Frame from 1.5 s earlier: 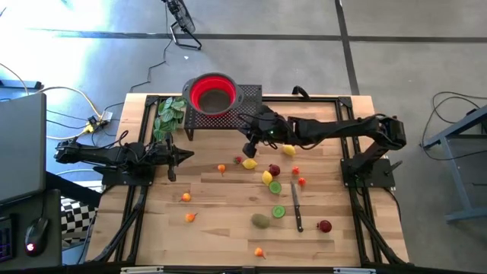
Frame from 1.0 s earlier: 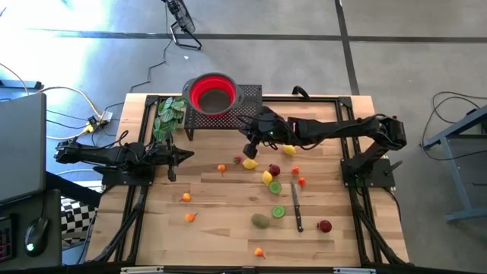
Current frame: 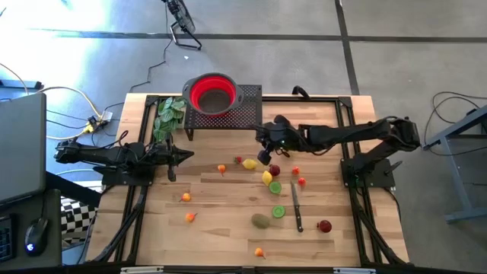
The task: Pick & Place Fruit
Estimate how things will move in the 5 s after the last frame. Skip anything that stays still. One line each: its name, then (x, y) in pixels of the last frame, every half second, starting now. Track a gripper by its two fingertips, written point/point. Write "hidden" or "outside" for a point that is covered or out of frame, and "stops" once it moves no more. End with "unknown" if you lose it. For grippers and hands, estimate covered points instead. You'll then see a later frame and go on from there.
robot's right gripper: (257, 139)/(257, 139) (284, 132)/(284, 132) (289, 134)/(292, 131) (286, 138)/(292, 126) (288, 144)/(295, 134) (287, 148)/(294, 139) (283, 153)/(289, 146) (280, 157)/(285, 151) (283, 183)/(287, 181) (282, 193)/(282, 193) (293, 209)/(293, 209)

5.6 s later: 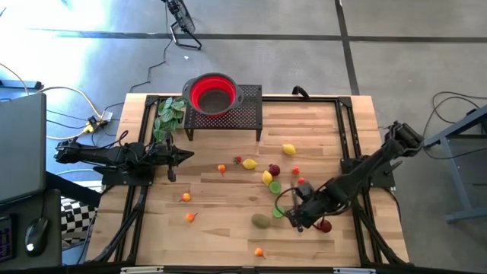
black-handled knife: (297, 207) (297, 207) (297, 207) (297, 207) (297, 207) (296, 207) (294, 206) (293, 206) (290, 203) (280, 191) (270, 180)
robot's right gripper: (302, 217)/(302, 217) (298, 225)/(304, 222) (294, 222)/(303, 219) (294, 230)/(302, 226) (293, 228)/(302, 225) (297, 227)/(300, 226) (297, 228)/(299, 227) (296, 229)/(299, 228) (295, 229)/(298, 228) (288, 221)/(291, 220) (270, 193)/(272, 192)

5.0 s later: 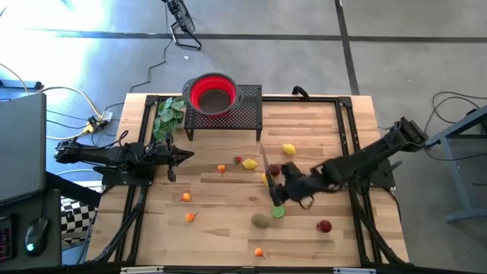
black-handled knife: (270, 180) (264, 150) (259, 127) (256, 114) (255, 102) (257, 100) (254, 103) stops
robot's right gripper: (270, 193)/(272, 192) (265, 167)/(267, 166) (260, 144)/(262, 145) (258, 127)/(260, 128) (253, 120)/(255, 121) (254, 118)/(256, 119) (249, 120)/(251, 121) stops

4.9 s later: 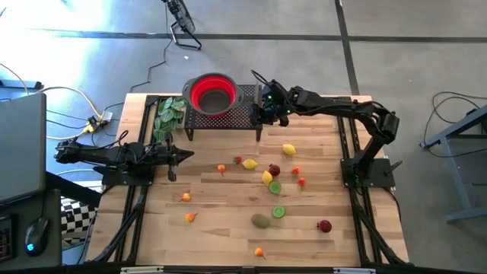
black-handled knife: (254, 104) (251, 104) (247, 104) stops
robot's left gripper: (194, 154)/(194, 154) (194, 154)/(194, 154) (194, 154)/(194, 154) (194, 154)/(194, 155) (194, 155)/(194, 155) (194, 155)/(194, 155) (194, 153)/(194, 154) (194, 153)/(194, 153) (193, 149)/(193, 149) stops
robot's right gripper: (251, 120)/(253, 121) (247, 115)/(252, 116) (251, 116)/(252, 116) (267, 144)/(267, 144) (269, 152)/(269, 152) (275, 142)/(275, 142) (284, 137)/(284, 137) (285, 142)/(285, 142) (286, 142)/(286, 142) (288, 131)/(288, 131) (287, 132)/(287, 132)

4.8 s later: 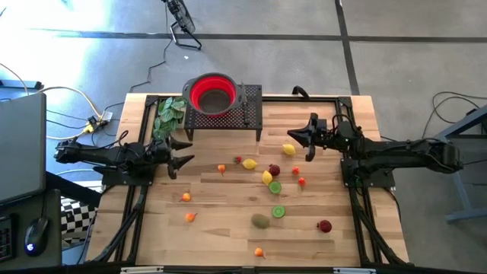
robot's left gripper: (193, 146)/(195, 157) (193, 147)/(193, 158) (193, 149)/(192, 158) (193, 149)/(192, 158) (192, 142)/(193, 153) (205, 151)/(205, 159) (215, 159)/(217, 164) (216, 175)/(220, 179) (215, 167)/(220, 172) (215, 165)/(219, 172) (214, 166)/(220, 178)

